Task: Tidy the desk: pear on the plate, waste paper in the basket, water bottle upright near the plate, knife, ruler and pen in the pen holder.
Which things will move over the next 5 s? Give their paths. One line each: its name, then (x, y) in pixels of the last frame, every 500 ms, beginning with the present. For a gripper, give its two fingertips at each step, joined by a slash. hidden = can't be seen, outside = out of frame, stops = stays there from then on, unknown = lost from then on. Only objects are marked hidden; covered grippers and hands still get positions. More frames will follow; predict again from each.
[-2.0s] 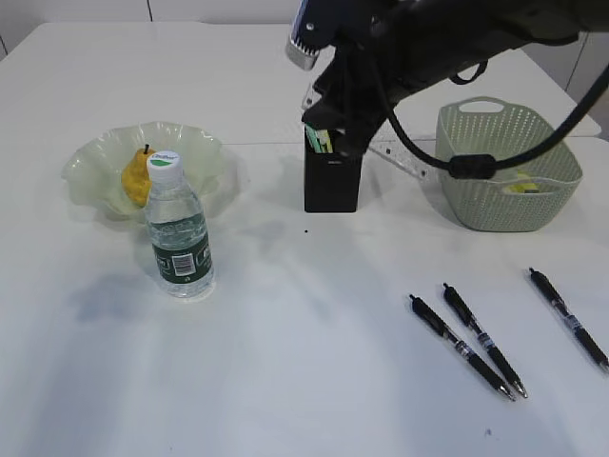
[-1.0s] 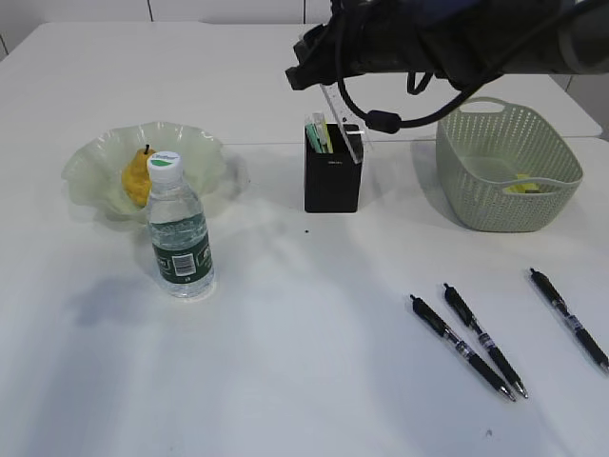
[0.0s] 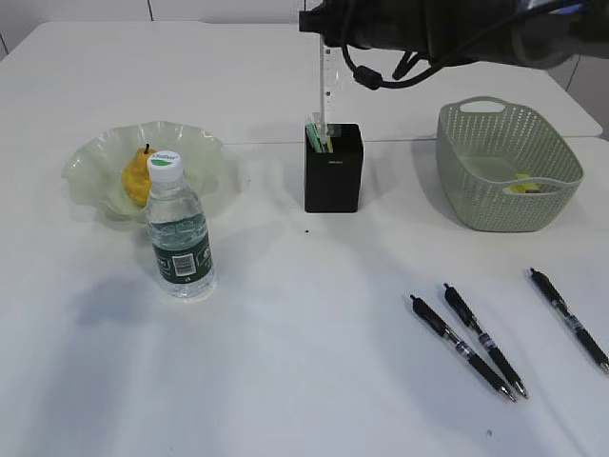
clear plastic ruler: (329, 71) (326, 103) (322, 132) (323, 148) stops
robot's right gripper: (320, 21)/(340, 20) (314, 56)/(333, 55) (306, 85)/(324, 83) (301, 90)/(328, 88) (302, 55)/(332, 54) outside (306, 72)/(337, 68) (383, 103)/(419, 97) (474, 194)/(512, 182) (542, 232)/(582, 221) (543, 268)/(581, 259)

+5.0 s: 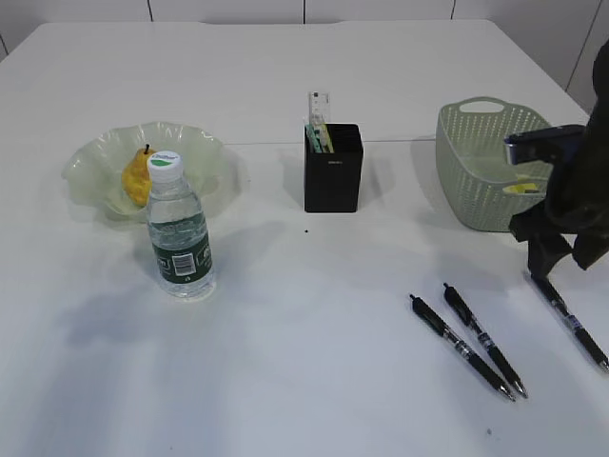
black pen: (569, 320) (569, 320) (569, 320) (569, 320) (569, 320) (567, 318) (564, 315) (552, 256) (467, 150) (394, 69) (373, 37)
robot's right gripper: (543, 272)/(581, 263) (534, 292)/(569, 284) (547, 291)/(582, 285) (543, 293)/(576, 288) (540, 297)/(573, 292) (539, 304)/(568, 300) (545, 303)/(556, 302) (540, 239)/(552, 238) (444, 131)/(456, 128) (380, 30)/(392, 28) (366, 12)/(377, 10)

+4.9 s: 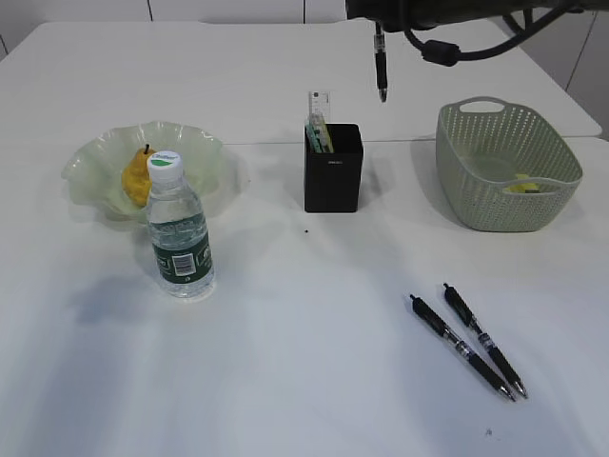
black pen: (379, 33) (355, 51) (333, 105) (335, 129) (338, 151) stops
robot's right gripper: (371, 9)/(383, 7) (351, 30)/(362, 29) (328, 80)/(338, 79) (324, 101)/(340, 99) (323, 103)/(343, 100) (353, 93)/(376, 90) (444, 121)/(470, 111) (480, 266)/(503, 252) (483, 291)/(507, 282) (468, 307)/(491, 298) (462, 311)/(485, 303)

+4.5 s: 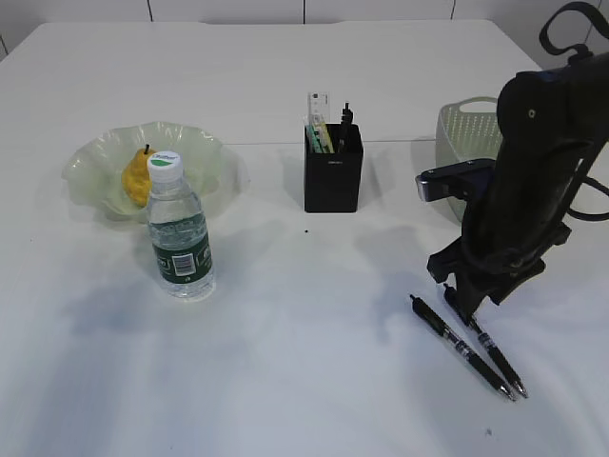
black pen: (485, 340) (485, 340) (485, 340) (483, 334) (464, 283) (444, 232) (406, 148) (361, 69) (351, 73) (337, 109) (330, 129)
robot's right gripper: (468, 306)/(491, 298) (462, 311)/(485, 303) (458, 320)/(481, 312) (455, 322)/(478, 315) (459, 322)/(472, 318) (452, 291)/(461, 288) (396, 125)/(406, 124) (353, 43)/(363, 41) (346, 50)/(355, 49) (327, 84)/(336, 83) (319, 91)/(337, 89)

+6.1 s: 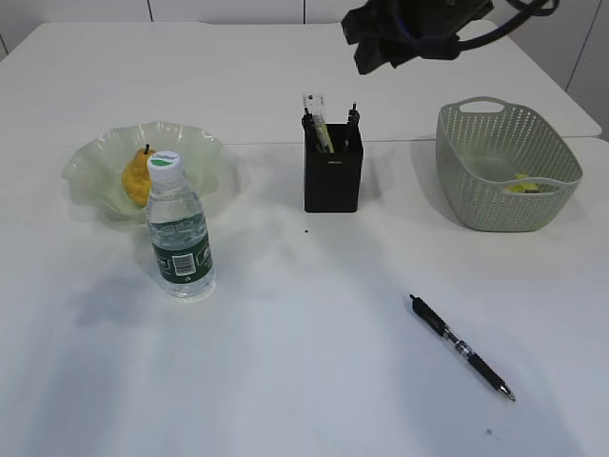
black pen: (462, 348) (462, 348) (462, 348) (462, 348) (462, 348) (462, 348) (458, 339) (429, 277) (373, 149) (352, 101) (344, 88)
robot's right gripper: (367, 67)/(394, 61) (437, 163)/(464, 152) (461, 285)/(485, 270) (450, 311)/(473, 297) (434, 326)/(456, 311) (430, 336)/(451, 321) (435, 334)/(443, 328) (412, 265)/(421, 260) (362, 136)/(371, 133) (328, 43)/(337, 40) (323, 56)/(332, 54)

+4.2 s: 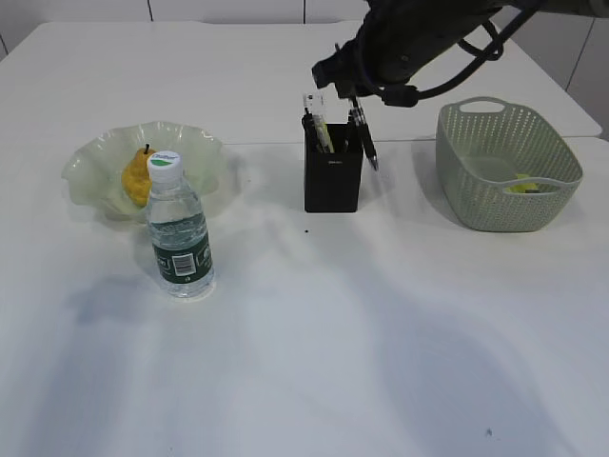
black pen: (357, 108) (348, 95) (341, 85) (338, 114) (329, 157) stops
robot's right gripper: (344, 87)/(353, 84) (319, 47)/(328, 45) (334, 63)/(343, 61) (331, 91)/(342, 89) (329, 94)/(348, 91) (359, 82)/(380, 78) (445, 144)/(467, 134) (569, 229)/(595, 221) outside outside outside

